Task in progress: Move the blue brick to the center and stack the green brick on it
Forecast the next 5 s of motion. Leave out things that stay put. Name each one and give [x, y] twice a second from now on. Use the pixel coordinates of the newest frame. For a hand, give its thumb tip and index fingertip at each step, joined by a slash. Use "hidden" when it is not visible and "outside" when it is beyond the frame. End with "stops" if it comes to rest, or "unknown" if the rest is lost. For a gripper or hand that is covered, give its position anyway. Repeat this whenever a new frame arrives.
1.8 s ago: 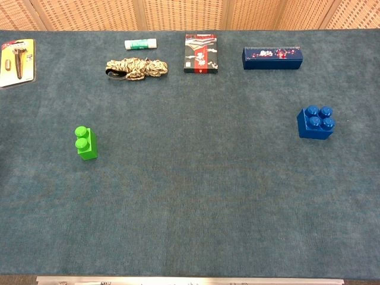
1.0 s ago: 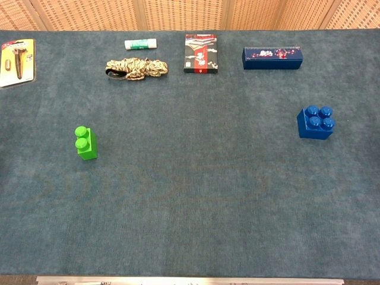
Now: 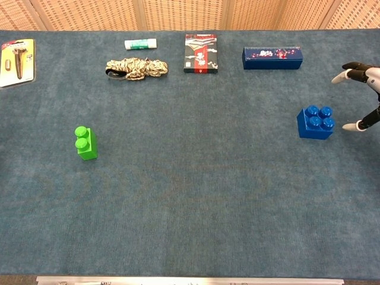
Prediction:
blue brick: [315, 123] [315, 123] [315, 123] [311, 123] [294, 114] [265, 101] [236, 94] [210, 100] [190, 112] [182, 118] [172, 123]
right robot hand: [343, 127]/[332, 82] [331, 132]/[321, 90] [321, 135]/[312, 101] [311, 136]/[305, 106] [294, 128]/[287, 98] [268, 116]/[258, 84] [239, 109]/[228, 76] [212, 114]/[202, 83] [192, 124]/[180, 95] [187, 129]/[171, 103] [178, 134]/[161, 109]

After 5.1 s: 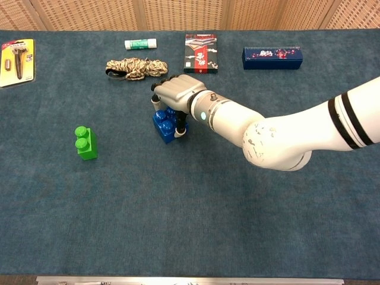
left robot hand: outside outside outside outside [16, 143]/[31, 94] [40, 148]/[56, 98] [64, 156]/[83, 108] [73, 157]/[88, 112] [79, 157]/[92, 113] [86, 159]/[96, 116] [83, 152]/[91, 110]
right robot hand: [175, 135]/[158, 110] [174, 137]/[157, 112] [184, 126]/[152, 81] [219, 99]/[182, 43] outside outside outside outside outside outside outside

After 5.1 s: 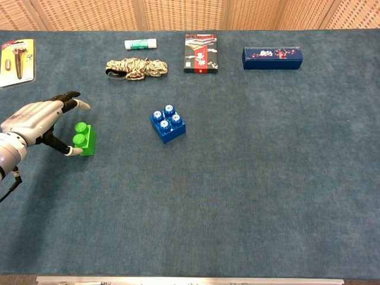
green brick: [85, 139] [85, 139] [84, 139] [84, 140] [84, 140] [85, 126] [99, 115] [120, 114] [127, 112] [132, 111] [135, 112]
left robot hand: [82, 151]/[89, 108] [83, 153]/[90, 123] [81, 153]/[87, 124] [82, 154]/[85, 125] [82, 154]/[85, 125] [83, 141]/[88, 110] [96, 130]/[103, 98] [116, 129]/[124, 96] [122, 127]/[132, 94] [128, 126]/[136, 93] [132, 127]/[139, 95]

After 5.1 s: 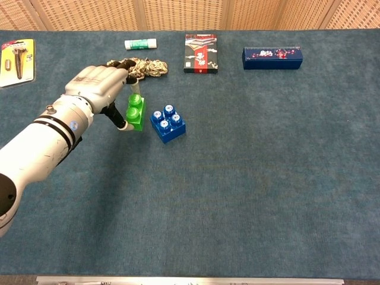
green brick: [136, 112] [149, 117] [160, 116] [156, 110] [153, 109] [158, 106] [160, 104] [161, 104] [160, 108] [159, 107] [161, 111]
left robot hand: [133, 128]/[139, 95] [144, 132]/[154, 99] [153, 131]/[168, 99] [146, 124]/[166, 95] [141, 121]/[165, 97] [144, 116]/[170, 94] [146, 113]/[173, 94] [146, 111]/[174, 96] [145, 114]/[174, 101] [144, 114]/[173, 101] [146, 117]/[175, 105]

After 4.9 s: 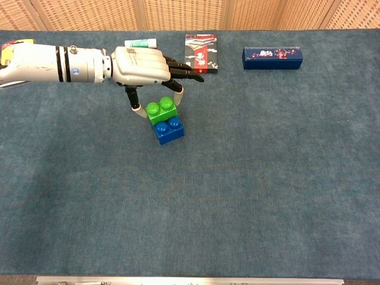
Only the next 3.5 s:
left robot hand: [146, 116]/[176, 105] [144, 119]/[173, 107] [143, 122]/[172, 110] [137, 116]/[187, 93] [114, 106]/[165, 75] [62, 105]/[107, 60] [19, 115]/[48, 58] [11, 121]/[29, 62]

